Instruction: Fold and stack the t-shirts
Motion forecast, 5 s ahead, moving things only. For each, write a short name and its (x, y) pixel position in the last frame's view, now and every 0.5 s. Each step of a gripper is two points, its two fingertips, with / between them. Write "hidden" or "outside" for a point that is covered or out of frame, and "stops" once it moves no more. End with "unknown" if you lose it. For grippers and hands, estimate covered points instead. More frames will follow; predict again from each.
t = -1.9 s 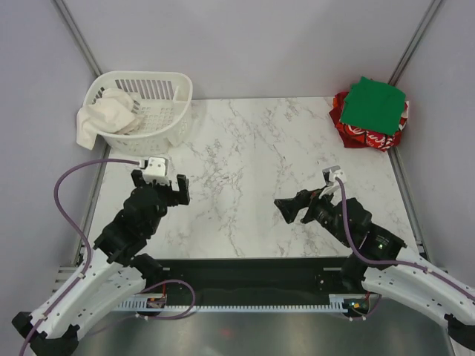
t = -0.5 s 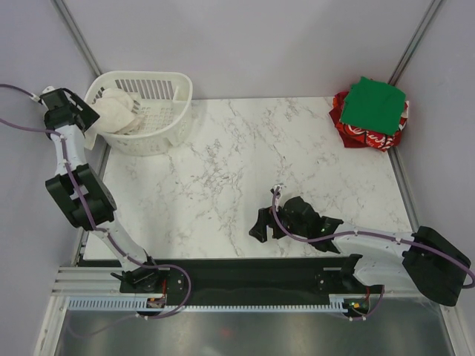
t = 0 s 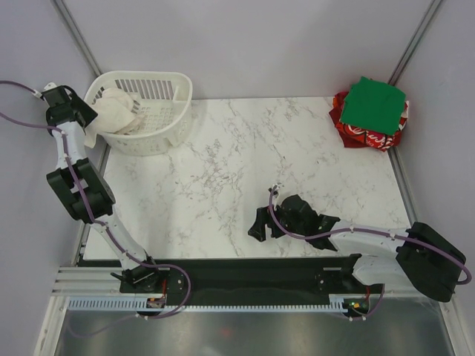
cream t-shirt: (108, 116) (110, 116) (136, 97) (160, 83) (174, 143) (186, 193) (185, 192) (184, 191) (185, 189) (184, 190) (188, 205)
robot's left gripper: (82, 125)/(93, 115) (89, 117)/(89, 117) (114, 42)/(114, 42) (101, 10)/(101, 10) (173, 151)/(173, 151) (171, 159)/(171, 159) (170, 166)/(170, 166) (169, 169)/(169, 169) (165, 163)/(165, 163) (154, 149)/(154, 149) (167, 178)/(167, 178)
robot's right gripper: (249, 232)/(267, 225) (249, 232)/(266, 225) (249, 231)/(266, 224) (259, 223)/(276, 216) (260, 217)/(277, 207) (220, 253)/(234, 239) (199, 246)/(213, 238) (202, 237)/(202, 236) (226, 211)/(226, 211) (298, 145)/(298, 145) (241, 238)/(260, 228)

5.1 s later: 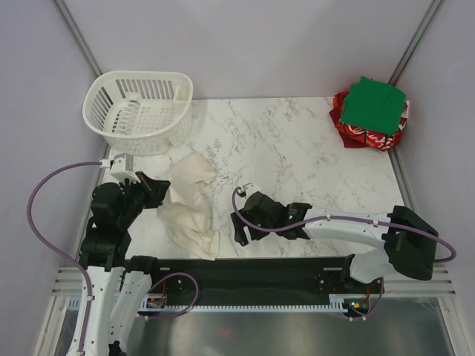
cream t-shirt: (189, 207) (186, 206) (186, 206) (187, 207) (244, 219) (318, 234) (327, 240) (301, 235) (233, 225) (225, 244) (242, 245)
robot's left gripper: (168, 181)/(168, 181) (160, 181)/(160, 181) (159, 179)/(159, 179) (158, 179)/(158, 179) (138, 157)/(138, 157) (121, 172)/(122, 172) (182, 177)/(192, 182) (217, 183)/(228, 186) (167, 165)/(185, 170) (178, 181)/(195, 184) (193, 208)/(211, 214)
robot's right gripper: (236, 239)/(254, 229) (208, 261)/(224, 249) (206, 255)/(214, 249) (216, 248)/(216, 248) (255, 176)/(255, 176) (353, 150)/(353, 150) (331, 163)/(332, 163) (326, 141)/(327, 141) (208, 195)/(208, 195) (278, 186)/(279, 186) (293, 190)/(293, 190)

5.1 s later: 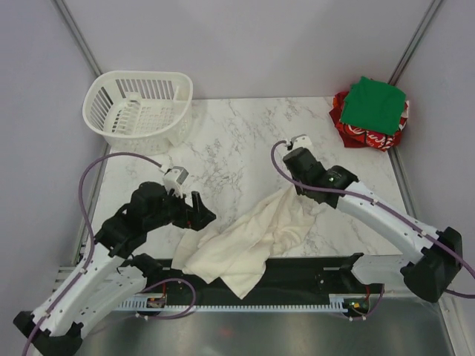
cream t-shirt: (246, 242) (269, 231) (272, 229) (272, 229) (272, 229) (272, 229) (282, 216) (293, 202) (298, 194) (288, 205) (281, 194)
robot's left gripper: (196, 210)/(215, 216) (218, 221)/(240, 235) (218, 220)/(236, 232) (225, 232)/(238, 242) (225, 237)/(235, 246) (228, 239)/(228, 239) (218, 198)/(218, 198) (177, 162)/(177, 162) (168, 155)/(168, 155) (116, 144)/(116, 144) (193, 130)/(193, 130)
robot's right gripper: (303, 182)/(303, 182) (331, 164)/(331, 164) (327, 161)/(327, 161) (322, 164)/(322, 164) (321, 164)/(321, 164) (319, 164)/(320, 164) (325, 141)/(325, 141) (367, 133)/(367, 133) (435, 131)/(435, 131) outside (329, 65)/(329, 65)

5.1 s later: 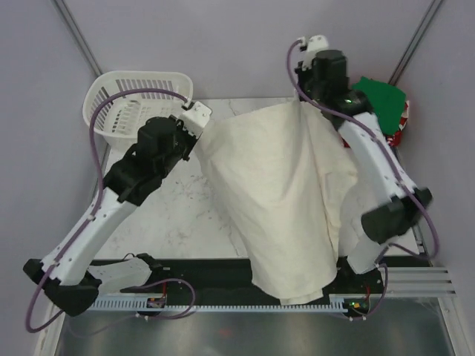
cream t-shirt: (281, 191) (268, 194) (269, 194) (269, 194) (267, 194) (264, 193) (263, 193) (263, 193) (263, 193) (263, 192) (260, 188)
robot's left gripper: (190, 131)/(190, 131) (164, 121)/(186, 125) (210, 172)/(227, 173) (217, 175)/(232, 173) (200, 156)/(215, 156) (198, 132)/(213, 135) (199, 161)/(218, 163) (198, 240)/(216, 239) (204, 259)/(217, 258) (210, 252)/(210, 252) (183, 241)/(183, 241)
robot's right gripper: (302, 83)/(302, 83) (306, 110)/(331, 109) (295, 145)/(319, 145) (292, 153)/(315, 153) (292, 153)/(315, 153) (290, 155)/(313, 155) (300, 163)/(324, 167) (301, 173)/(324, 179) (301, 177)/(324, 182) (304, 181)/(327, 185) (302, 196)/(326, 202)

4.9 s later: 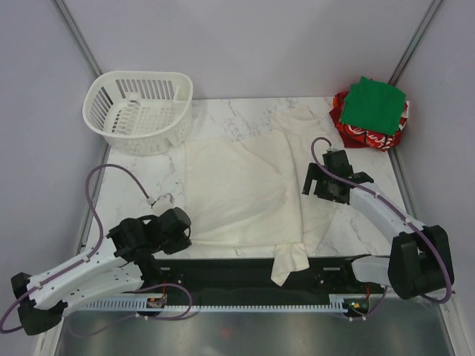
robot's left gripper: (190, 242)/(190, 242) (174, 236)/(174, 236) (175, 239)/(175, 239) (175, 239)/(175, 239) (181, 246)/(181, 246) (183, 244)/(183, 244) (184, 244)/(184, 244) (185, 243)/(185, 243) (183, 240)/(183, 240) (172, 235)/(172, 235) (170, 234)/(170, 234)
robot's right gripper: (304, 192)/(328, 198) (307, 190)/(330, 198) (319, 170)/(342, 177) (323, 144)/(345, 149) (319, 170)/(342, 180) (287, 238)/(308, 244) (284, 262)/(306, 260) (297, 259)/(315, 258) (306, 259)/(306, 259) (305, 241)/(305, 241) (321, 230)/(321, 230)

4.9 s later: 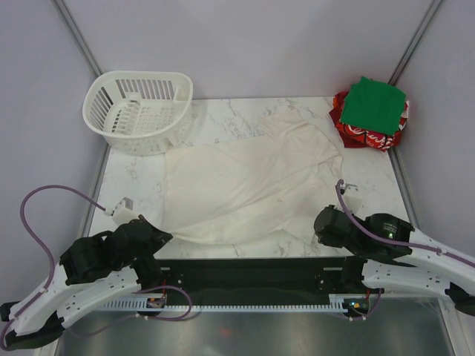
robot's left gripper: (171, 235)/(171, 235) (174, 235)/(174, 235) (188, 231)/(188, 231) (184, 212)/(184, 212) (175, 202)/(175, 202) (173, 205)/(173, 205) (170, 209)/(170, 209) (155, 202)/(177, 193) (174, 234)/(193, 221) (169, 239)/(184, 228) (178, 216)/(178, 216)
robot's right gripper: (318, 232)/(318, 232) (321, 208)/(321, 208) (314, 183)/(314, 183) (313, 165)/(313, 165) (309, 161)/(309, 161) (314, 157)/(314, 157) (315, 157)/(318, 157) (310, 159)/(334, 159) (327, 182)/(349, 194) (325, 185)/(346, 197) (331, 204)/(348, 214)

